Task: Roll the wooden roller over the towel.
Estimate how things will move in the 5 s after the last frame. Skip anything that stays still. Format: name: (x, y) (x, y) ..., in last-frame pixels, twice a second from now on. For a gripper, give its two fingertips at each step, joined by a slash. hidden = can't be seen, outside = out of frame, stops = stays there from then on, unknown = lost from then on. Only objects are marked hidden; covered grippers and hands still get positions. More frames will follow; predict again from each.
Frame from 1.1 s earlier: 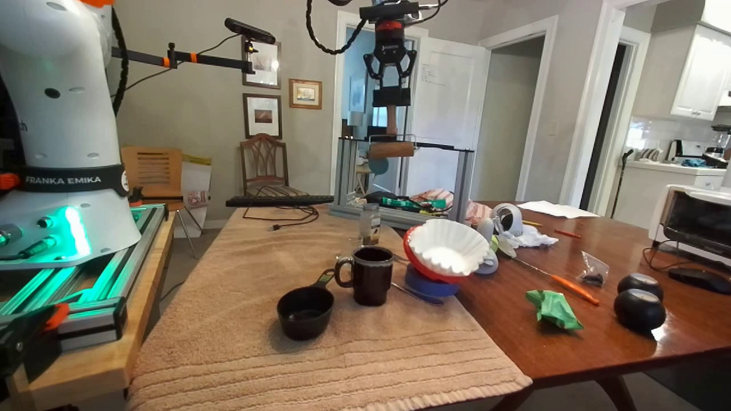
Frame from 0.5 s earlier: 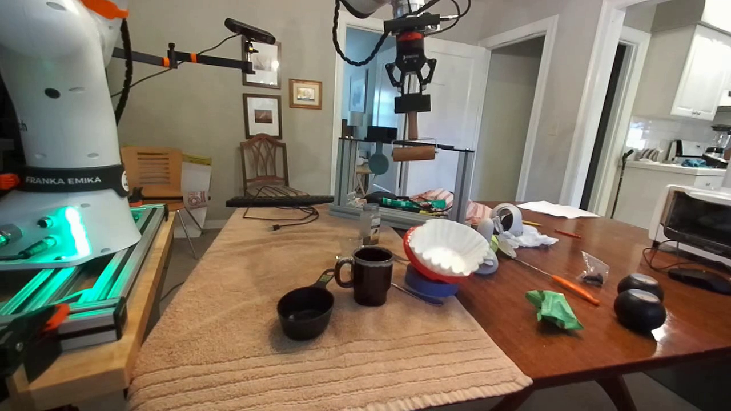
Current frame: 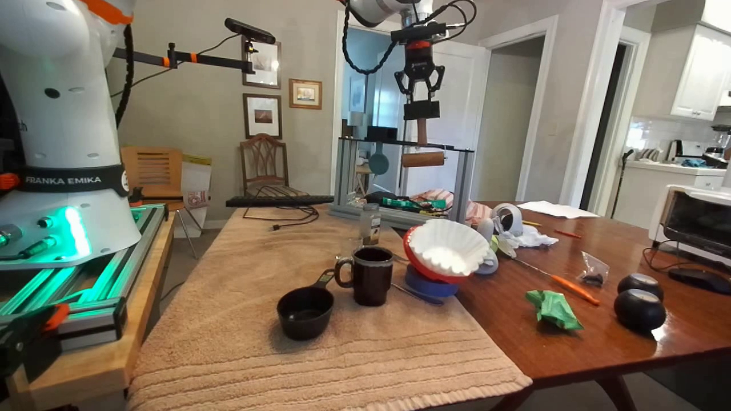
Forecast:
wooden roller with black grip: (423, 134) (426, 139) (428, 145) (429, 149) (432, 149) (432, 152) (433, 153) (434, 156) stops
gripper: (430, 106)/(415, 108) (434, 113)/(419, 114) (439, 119)/(424, 120) (438, 124)/(423, 124) (442, 123)/(427, 123) (441, 127)/(426, 127) (443, 127)/(428, 128) (444, 129)/(429, 130) (446, 127)/(428, 127) (459, 105)/(429, 109) (466, 85)/(435, 90)

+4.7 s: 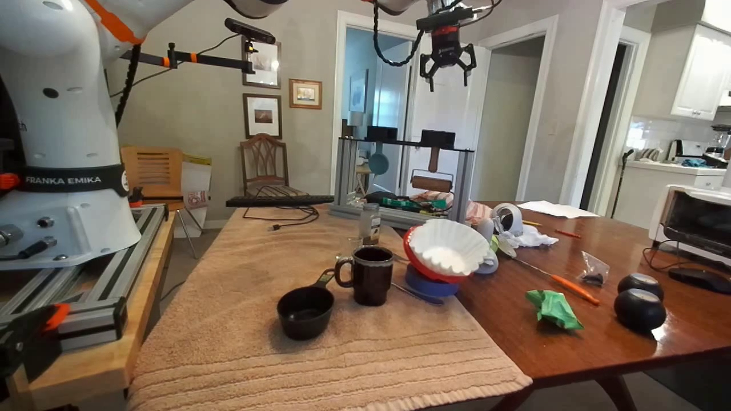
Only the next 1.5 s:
gripper: (466, 87)/(435, 92) (470, 81)/(438, 88) (495, 42)/(460, 57) (484, 39)/(446, 53)

